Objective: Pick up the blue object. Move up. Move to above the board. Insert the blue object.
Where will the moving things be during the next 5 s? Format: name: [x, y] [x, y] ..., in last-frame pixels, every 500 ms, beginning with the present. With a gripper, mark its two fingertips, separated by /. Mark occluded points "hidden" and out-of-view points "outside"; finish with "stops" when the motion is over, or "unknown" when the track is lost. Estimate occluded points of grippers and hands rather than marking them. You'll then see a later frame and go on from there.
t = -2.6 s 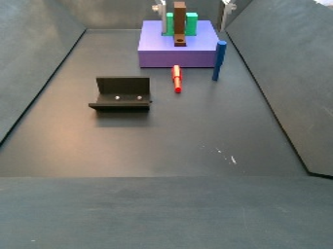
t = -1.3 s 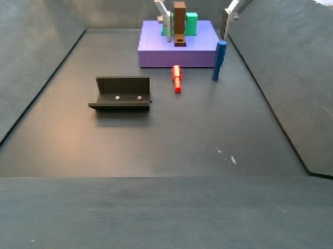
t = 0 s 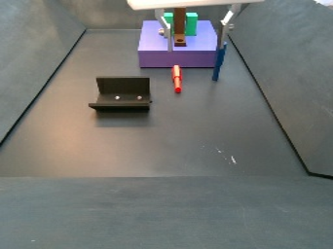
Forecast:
blue peg: [219, 60] [219, 60] [219, 60] [219, 60] [219, 60] [219, 60] [219, 60] [219, 60] [220, 60] [226, 61] [225, 61]
gripper: [170, 48]/[216, 46] [171, 46]/[213, 43] [186, 34]/[226, 31] [192, 31]/[228, 28] [204, 38]/[239, 35] [204, 43]/[238, 42] [206, 52]/[238, 51] [207, 55]/[240, 55] [207, 57]/[240, 56] [217, 56]/[232, 56] [216, 57]/[231, 56]

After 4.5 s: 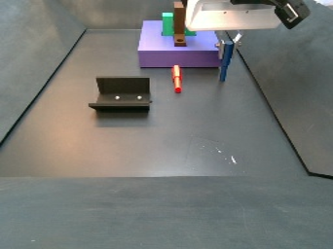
blue peg: [226, 61] [225, 61] [225, 61] [223, 51] [234, 10] hidden hidden hidden hidden hidden [175, 2]
gripper: [217, 56]/[232, 56] [216, 57]/[231, 56] [216, 56]/[230, 56] [213, 48]/[228, 48] outside outside outside outside outside outside outside

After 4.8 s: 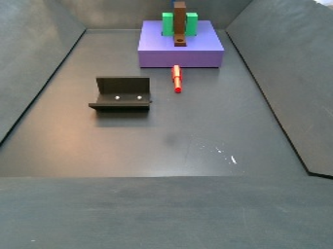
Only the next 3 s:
blue peg: [174, 2] [176, 2] [177, 4] [178, 8] [178, 12] hidden hidden
gripper: outside outside outside [171, 4]/[182, 4] [171, 9]/[182, 9] [170, 10]/[181, 10] [171, 14]/[182, 14]

